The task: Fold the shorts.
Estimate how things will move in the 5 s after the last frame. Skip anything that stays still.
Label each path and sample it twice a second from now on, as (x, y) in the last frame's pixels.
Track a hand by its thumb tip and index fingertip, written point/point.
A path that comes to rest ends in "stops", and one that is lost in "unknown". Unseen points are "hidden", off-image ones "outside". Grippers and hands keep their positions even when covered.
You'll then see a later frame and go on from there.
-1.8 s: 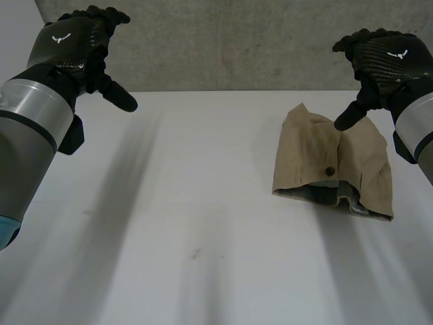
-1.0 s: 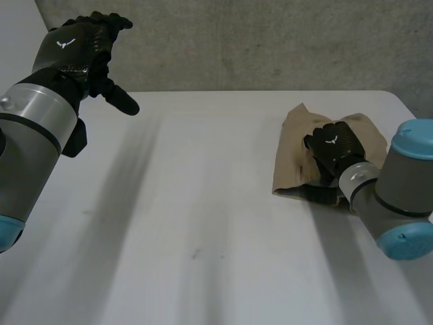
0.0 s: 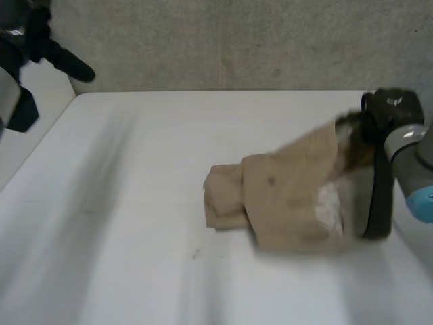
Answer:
khaki shorts: (308, 190) (309, 209) (309, 209) (274, 149) (244, 175) (226, 193) (224, 194) (225, 190) (236, 185) (229, 183) (191, 184)
left robot hand: (91, 77)/(73, 0) (168, 152)/(175, 77) (232, 219)/(251, 170) (173, 102)/(181, 78) (158, 118)/(164, 73) (161, 169)/(170, 104) (180, 230)/(192, 174) (169, 200)/(175, 174) (138, 133)/(140, 111) (121, 85)/(120, 63) (126, 67)/(121, 39)
right robot hand: (364, 134)/(363, 115) (367, 169)/(356, 106) (326, 278)/(299, 211) (387, 108)/(377, 80) (330, 123)/(321, 74) (298, 169)/(286, 108) (300, 216)/(286, 168) (306, 184)/(298, 159) (323, 140)/(315, 117) (320, 127)/(308, 96) (287, 161)/(265, 109)

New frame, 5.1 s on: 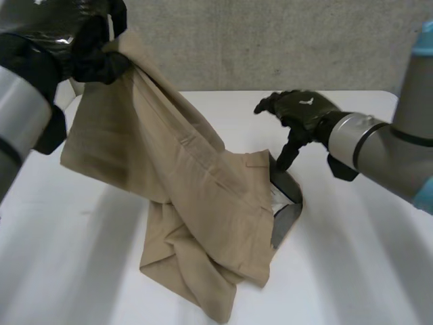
khaki shorts: (184, 184) (179, 184) (174, 184) (173, 183) (202, 123) (202, 158) (221, 181) (229, 198) (230, 202) (227, 202) (224, 200)
left robot hand: (127, 64)/(122, 34) (116, 68)/(111, 41) (105, 73)/(99, 48) (101, 75)/(94, 50) (69, 15)/(65, 10) (87, 48)/(78, 21) (136, 80)/(131, 21) (147, 132)/(151, 61) (142, 245)/(148, 181) (153, 281)/(160, 228) (157, 261)/(161, 241)
right robot hand: (281, 167)/(256, 111) (266, 189)/(245, 137) (250, 210)/(234, 164) (241, 196)/(234, 169) (351, 38)/(339, 34) (322, 75)/(309, 58) (285, 92)/(269, 36) (300, 158)/(276, 100) (312, 241)/(290, 199) (317, 236)/(306, 216) (321, 226)/(314, 210)

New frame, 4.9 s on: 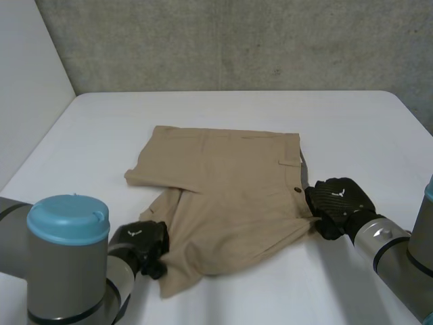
khaki shorts: (224, 201) (225, 196) (225, 194) (223, 191) (221, 187) (220, 185) (219, 184) (217, 189) (214, 198) (213, 203) (216, 200)
left robot hand: (162, 271)/(166, 249) (135, 224)/(141, 207) (142, 206)/(146, 190) (147, 230)/(153, 201) (152, 253)/(161, 212) (154, 255)/(162, 214) (142, 225)/(147, 200) (129, 205)/(135, 191) (122, 198)/(129, 189) (120, 185)/(127, 180) (121, 181)/(129, 176)
right robot hand: (319, 226)/(313, 212) (329, 226)/(319, 204) (321, 261)/(302, 217) (321, 236)/(307, 203) (321, 211)/(312, 189) (319, 201)/(313, 183) (321, 194)/(316, 178) (322, 209)/(313, 182) (321, 241)/(305, 197) (304, 271)/(285, 223) (306, 269)/(291, 239)

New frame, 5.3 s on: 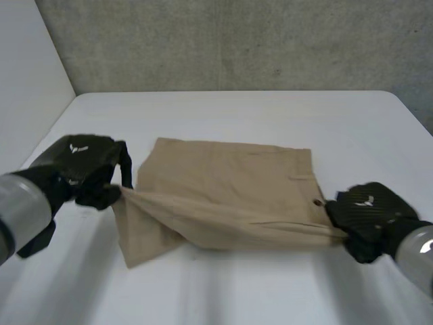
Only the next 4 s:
khaki shorts: (221, 198) (237, 188) (250, 181) (250, 183) (261, 185) (273, 186) (260, 189) (249, 201) (250, 204)
left robot hand: (118, 194)/(127, 188) (147, 166)/(157, 156) (175, 142)/(187, 117) (181, 169)/(201, 105) (171, 214)/(190, 144) (163, 211)/(181, 140) (178, 194)/(194, 124) (214, 198)/(227, 138) (218, 233)/(227, 183)
right robot hand: (348, 243)/(335, 223) (335, 193)/(323, 170) (327, 148)/(317, 113) (337, 170)/(327, 120) (354, 216)/(346, 189) (330, 192)/(318, 176) (267, 178)/(246, 143) (283, 192)/(266, 139) (281, 219)/(267, 177)

